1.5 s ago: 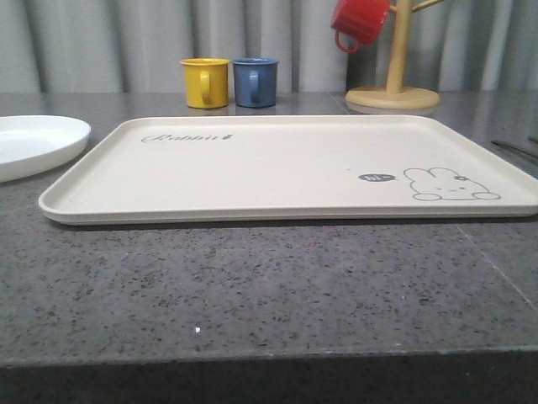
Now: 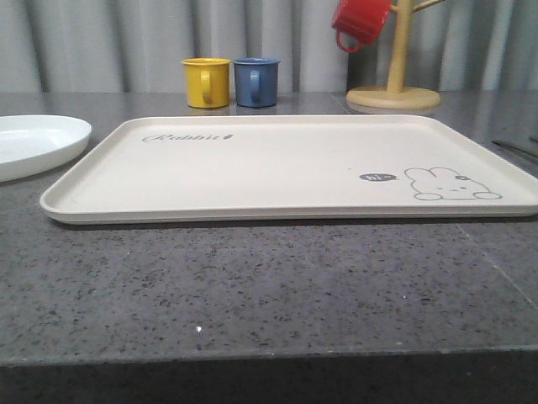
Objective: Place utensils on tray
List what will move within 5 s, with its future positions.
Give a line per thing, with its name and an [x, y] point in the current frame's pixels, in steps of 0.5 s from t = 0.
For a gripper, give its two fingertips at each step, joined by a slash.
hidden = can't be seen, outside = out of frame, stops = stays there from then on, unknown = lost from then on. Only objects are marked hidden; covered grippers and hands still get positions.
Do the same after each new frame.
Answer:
white plate: [7, 149] [7, 149] [7, 149] [17, 121] [41, 54] [129, 59] [213, 114] [211, 145] [209, 165] stops
left gripper: outside outside outside outside outside outside [149, 77]/[133, 87] [157, 52]/[127, 65] [161, 37]/[123, 51] outside outside

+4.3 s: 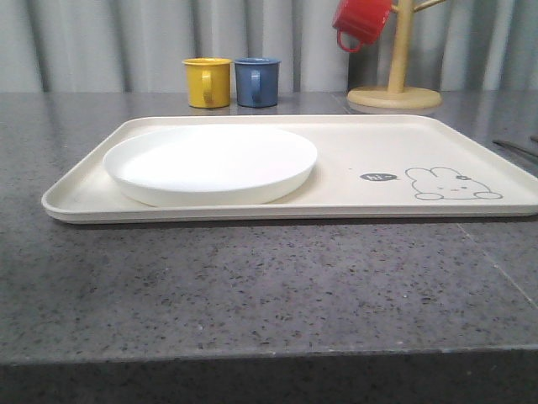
metal fork: [530, 155] [530, 155] [530, 155] [530, 155] [529, 155] [514, 146] [461, 95] [402, 134] [376, 162] [377, 165] [378, 167]
right gripper: outside outside outside outside [529, 166]/[536, 170] [517, 153]/[522, 157] [436, 97]/[450, 102] [377, 131]/[391, 135] [396, 131]/[410, 134] [470, 86]/[486, 91] outside

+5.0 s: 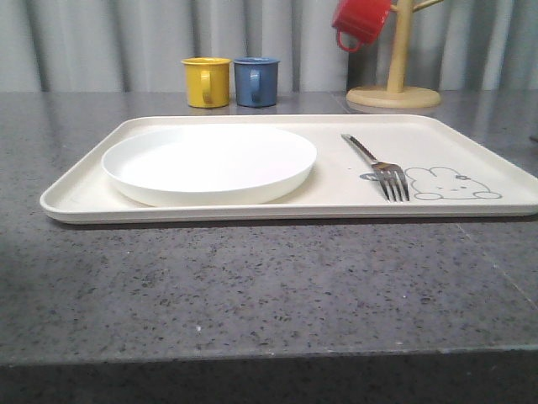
pair of metal chopsticks: [535, 140] [535, 140] [534, 139] [531, 136] [505, 141] [439, 158] [422, 166] stops

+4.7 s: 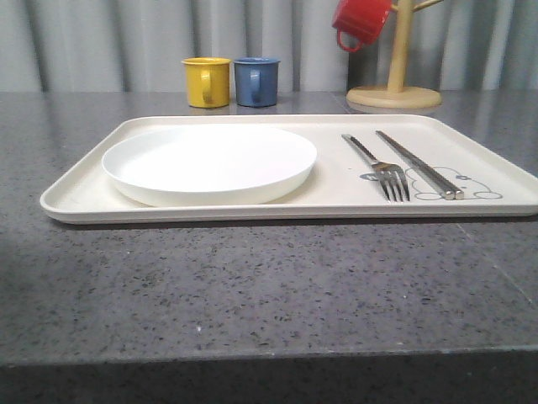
metal spoon: hidden [531, 88] [479, 128] [461, 155] [461, 160] stops
right gripper: outside outside [443, 132]/[457, 137] [444, 145]/[460, 149] [462, 77]/[488, 82] outside outside outside outside outside outside

